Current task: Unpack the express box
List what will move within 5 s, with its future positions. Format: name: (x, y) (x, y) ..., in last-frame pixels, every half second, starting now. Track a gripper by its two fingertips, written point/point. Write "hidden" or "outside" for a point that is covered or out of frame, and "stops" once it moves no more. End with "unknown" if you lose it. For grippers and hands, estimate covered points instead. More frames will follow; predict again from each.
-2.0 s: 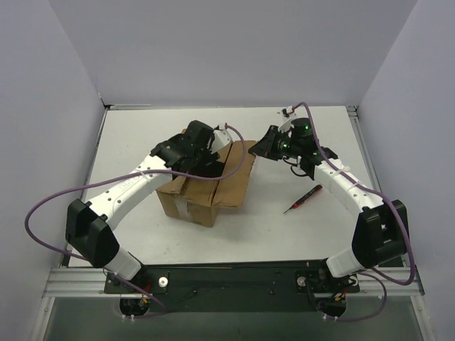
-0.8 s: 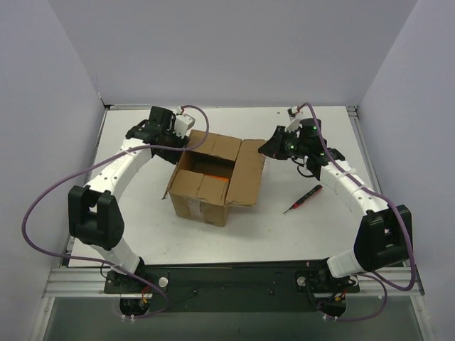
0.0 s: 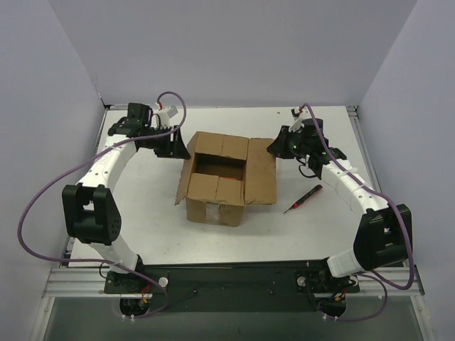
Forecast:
brown cardboard box: (222, 178) (221, 180) (220, 181) (219, 183) (219, 186) (225, 193) (226, 195) (226, 196) (226, 199) (226, 202) (226, 203)
orange package: (220, 184) (220, 185) (219, 186) (221, 189) (222, 192) (222, 199) (222, 201) (222, 202) (220, 205) (219, 208) (217, 210)
robot's left gripper: (181, 157)/(191, 157) (188, 156)/(197, 155) (185, 157)/(198, 163) (190, 160)/(199, 164) (196, 162)/(203, 165) (199, 161)/(206, 165) (205, 164)/(212, 168) (206, 165)/(213, 169) (206, 165)/(212, 169) (211, 168)/(215, 171) (211, 171)/(216, 174)
robot's right gripper: (268, 149)/(268, 149) (266, 149)/(267, 149) (265, 148)/(266, 148) (265, 170)/(270, 169) (255, 173)/(261, 171) (266, 144)/(274, 142) (227, 167)/(232, 155) (233, 180)/(238, 163) (245, 164)/(252, 149) (264, 145)/(274, 136) (251, 170)/(260, 160)

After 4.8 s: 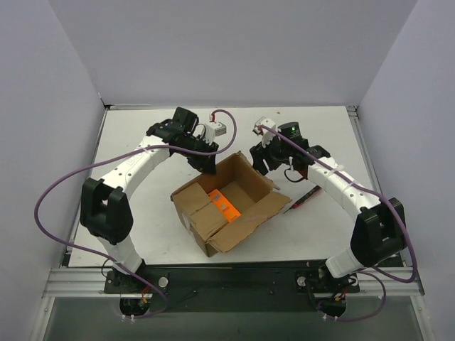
brown cardboard box: (226, 204) (225, 202) (227, 180) (228, 173) (228, 175) (231, 172) (236, 168) (239, 174) (239, 188) (237, 193) (233, 192)
orange package: (218, 210) (215, 210) (223, 189) (226, 183) (226, 188) (227, 191) (230, 194) (231, 195) (232, 199) (234, 209) (229, 208)
black rectangular package: hidden hidden hidden hidden hidden hidden hidden hidden (223, 211) (224, 222) (218, 221)
robot's left gripper: (212, 170)/(216, 174) (211, 170)/(215, 173) (211, 149)/(216, 151) (214, 148)/(218, 150) (214, 150)/(218, 151) (214, 149)/(218, 151) (213, 149)/(217, 150) (217, 150)/(220, 151) (218, 153)/(221, 155) (221, 168)/(224, 170) (222, 166)/(225, 167)
robot's right gripper: (253, 166)/(262, 157) (255, 158)/(265, 149) (225, 151)/(231, 140) (224, 177)/(228, 169) (209, 175)/(212, 167) (197, 198)/(205, 181) (213, 207)/(214, 204) (210, 178)/(217, 161) (241, 198)/(245, 183) (239, 198)/(248, 180) (233, 208)/(243, 198)

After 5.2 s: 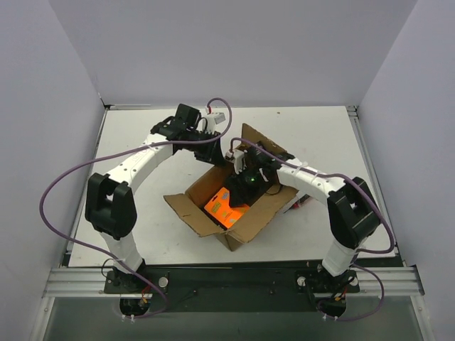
brown cardboard box: (232, 192) (234, 186) (239, 181) (243, 180) (235, 182) (247, 172) (248, 173) (245, 175) (238, 178) (238, 179) (235, 181)
orange package: (227, 207) (228, 200) (235, 197) (236, 199) (227, 198) (238, 192) (237, 194) (236, 186) (260, 148) (314, 114) (321, 181)
black rectangular package: (215, 220) (215, 213) (223, 211) (230, 211) hidden (229, 204) (228, 206) (226, 207) (222, 207) (217, 206) (213, 201)
robot's left gripper: (222, 164)/(226, 165) (224, 147)/(228, 148) (225, 149)/(228, 150) (224, 155)/(228, 156) (221, 157)/(225, 158) (225, 149)/(229, 150) (228, 150)/(232, 151) (230, 151)/(234, 152) (226, 147)/(230, 148) (223, 151)/(227, 152) (224, 147)/(227, 150)
robot's right gripper: (230, 205)/(236, 199) (223, 178)/(226, 172) (236, 185)/(246, 167) (234, 201)/(245, 187) (225, 199)/(229, 190) (223, 200)/(225, 192) (225, 202)/(230, 181) (235, 203)/(238, 194) (238, 148)/(244, 140) (311, 100)/(322, 95) (310, 169)/(320, 161)

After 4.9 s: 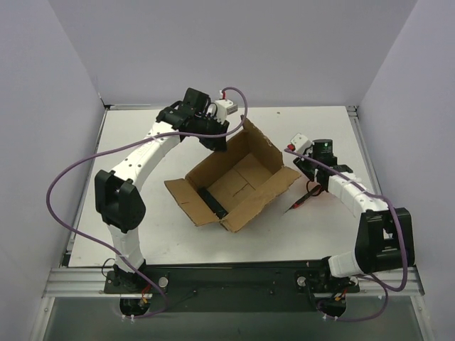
brown cardboard box: (235, 179) (235, 189) (237, 199) (224, 178) (223, 172) (227, 171) (221, 175) (226, 180) (227, 192) stops
orange package: (320, 181) (323, 181) (324, 183) (324, 184) (327, 182) (330, 179) (330, 180) stops
black rectangular package: (213, 202) (215, 191) (209, 202) hidden hidden (213, 193) (205, 197) (217, 203) (214, 213) (216, 212) (218, 212)
red and black utility knife: (304, 198) (307, 200) (309, 208) stops
robot's left gripper: (223, 147)/(226, 150) (241, 144)/(242, 148) (245, 157)/(247, 161) (208, 145)/(211, 147) (212, 146)/(215, 147) (213, 144)/(216, 145) (213, 147)/(216, 147) (214, 152)/(217, 153) (216, 163)/(219, 165) stops
robot's right gripper: (311, 168)/(319, 161) (297, 161)/(314, 155) (301, 155)/(319, 150) (264, 121)/(277, 112) (204, 178)/(212, 165) (212, 202)/(222, 189) (205, 213)/(216, 202) (232, 186)/(244, 175) (223, 210)/(233, 196) (216, 203)/(221, 195) (231, 198)/(231, 198)

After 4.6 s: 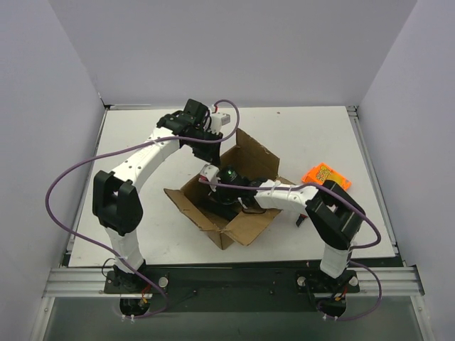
brown cardboard box: (230, 192) (231, 193) (231, 194) (236, 192) (237, 189) (235, 188) (233, 188) (237, 193) (244, 198) (244, 191) (244, 190)
black rectangular package: (218, 210) (218, 213) (218, 216) (222, 218) (223, 215) (225, 211) (231, 207) (238, 205) (241, 209) stops
robot's left gripper: (217, 164)/(220, 165) (216, 162)/(219, 163) (210, 163)/(214, 164) (212, 166)/(215, 166) (215, 165)/(218, 165) (214, 162)/(217, 163) (215, 161)/(218, 162) (228, 158)/(231, 159) (239, 162)/(241, 164) (238, 159)/(241, 161) (237, 159)/(240, 160)
robot's right gripper: (220, 200)/(221, 197) (235, 189)/(235, 188) (223, 207)/(229, 193) (221, 217)/(224, 201) (226, 231)/(224, 217) (232, 196)/(232, 196) (239, 167)/(240, 163) (235, 209)/(237, 192) (235, 205)/(241, 187) (234, 218)/(239, 203) (233, 218)/(236, 206)

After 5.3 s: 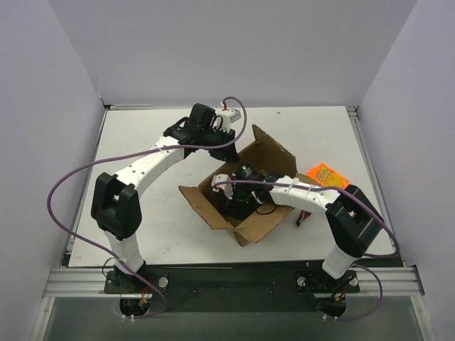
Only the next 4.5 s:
brown cardboard box: (243, 188) (237, 180) (233, 171) (225, 164) (214, 158) (210, 159) (211, 159) (212, 155) (217, 156) (225, 172)
black rectangular package: (236, 207) (247, 155) (260, 99) (290, 98) (332, 139) (355, 164) (355, 171) (353, 175) stops
robot's left gripper: (236, 158)/(238, 160) (229, 156)/(232, 157) (216, 146)/(219, 147) (196, 139)/(199, 139) (177, 136)/(180, 136) (182, 144)/(185, 143) (183, 145)/(186, 144) (183, 140)/(186, 140) (204, 124)/(206, 125) (205, 127)/(219, 140)
robot's right gripper: (236, 214)/(239, 202) (240, 170)/(245, 157) (243, 117)/(254, 104) (294, 89)/(309, 85) (337, 132)/(351, 129) (344, 161)/(356, 157) (346, 169)/(359, 167) (343, 166)/(367, 162) (322, 148)/(348, 143) (322, 151)/(350, 152)

